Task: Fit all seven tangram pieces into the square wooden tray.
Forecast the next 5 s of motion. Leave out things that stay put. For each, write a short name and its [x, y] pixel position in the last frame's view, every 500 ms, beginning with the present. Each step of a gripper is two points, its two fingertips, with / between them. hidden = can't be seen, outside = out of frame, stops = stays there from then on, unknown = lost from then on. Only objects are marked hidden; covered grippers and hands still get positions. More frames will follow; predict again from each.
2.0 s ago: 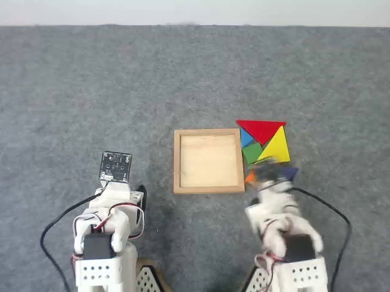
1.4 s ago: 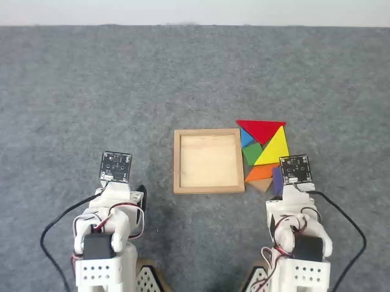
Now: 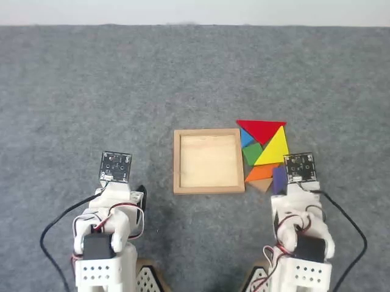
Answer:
yellow large triangle: [276, 150] [276, 150] [276, 150] [276, 149] [276, 148] [279, 149] [282, 150] [290, 151] [303, 152] [308, 150] [312, 147]
right gripper: [288, 193]/[292, 193] [277, 171]/[282, 171] [267, 148]/[272, 148] [267, 146]/[272, 146] [269, 150]/[274, 150] [271, 150]/[277, 151] [274, 150]/[280, 151] [279, 151]/[289, 153] [288, 151]/[306, 155] [295, 145]/[314, 149] [303, 140]/[323, 143]

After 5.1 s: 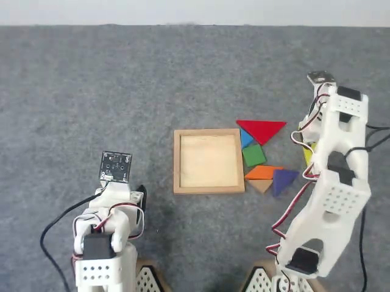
yellow large triangle: [313, 147] [313, 145] [313, 144] hidden [290, 136] [242, 131] [206, 140] [190, 151] [190, 155] [191, 159] [191, 160]
right gripper: [304, 139]/[324, 142] [301, 140]/[320, 142] [298, 142]/[315, 142] [296, 143]/[308, 144] [285, 133]/[295, 134] [238, 130]/[247, 128] [202, 141]/[211, 139] [186, 150]/[195, 148] [186, 153]/[195, 151] [186, 156]/[195, 155] [187, 156]/[197, 155]

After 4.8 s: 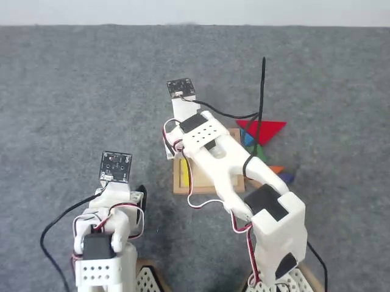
yellow large triangle: [191, 160] [192, 160] [194, 159] [200, 159] [204, 158] [204, 158] [200, 160] [196, 161] [193, 161] [190, 162] [186, 164]
right gripper: [186, 157]/[196, 155] [188, 156]/[199, 154] [188, 153]/[201, 151] [197, 147]/[209, 144] [216, 145]/[225, 143] [223, 153]/[229, 151] [215, 160]/[220, 159] [212, 161]/[217, 159] [211, 160]/[216, 158] [210, 159]/[215, 157] [213, 150]/[219, 148]

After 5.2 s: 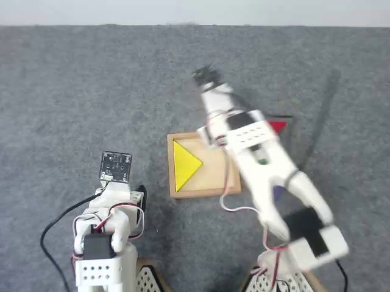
red large triangle: [261, 130] [261, 130] [261, 130] [261, 131] [260, 132] [262, 134] [266, 136] [271, 136] stops
right gripper: [219, 143]/[225, 141] [264, 139]/[272, 131] [264, 142]/[270, 127] [264, 146]/[268, 122] [265, 145]/[270, 124] [264, 144]/[271, 127] [263, 144]/[273, 129] [268, 145]/[278, 131] [269, 145]/[279, 130] [272, 146]/[279, 129] [273, 146]/[279, 128]

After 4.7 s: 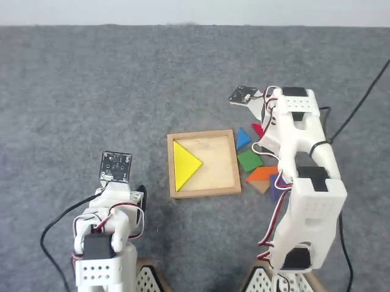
red large triangle: [273, 137] [273, 136] [274, 136] [274, 136] hidden hidden hidden hidden hidden [207, 145] [204, 145]
right gripper: [273, 146]/[279, 128] [273, 145]/[279, 128] [273, 145]/[280, 128] [267, 145]/[273, 129] [234, 148]/[239, 132] [206, 153]/[210, 137] [206, 154]/[210, 138] [206, 155]/[211, 140] [207, 157]/[212, 137] [222, 151]/[229, 139] [229, 150]/[236, 146]

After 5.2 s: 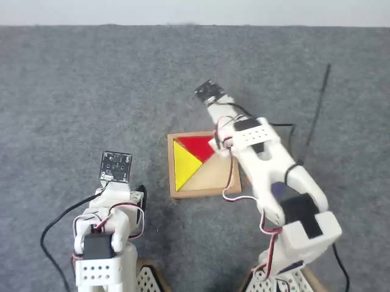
orange parallelogram: [264, 174] hidden [264, 174] [264, 174] [269, 169] [274, 165] [281, 158] [282, 156] [278, 153] [282, 156] [285, 157]
right gripper: [227, 152]/[232, 148] [230, 156]/[235, 153] [261, 164]/[266, 162] [264, 175]/[269, 174] [268, 169]/[273, 168] [273, 163]/[278, 163] [282, 156]/[287, 156] [284, 152]/[289, 153] [273, 149]/[282, 152] [273, 151]/[288, 156] [275, 154]/[293, 160]

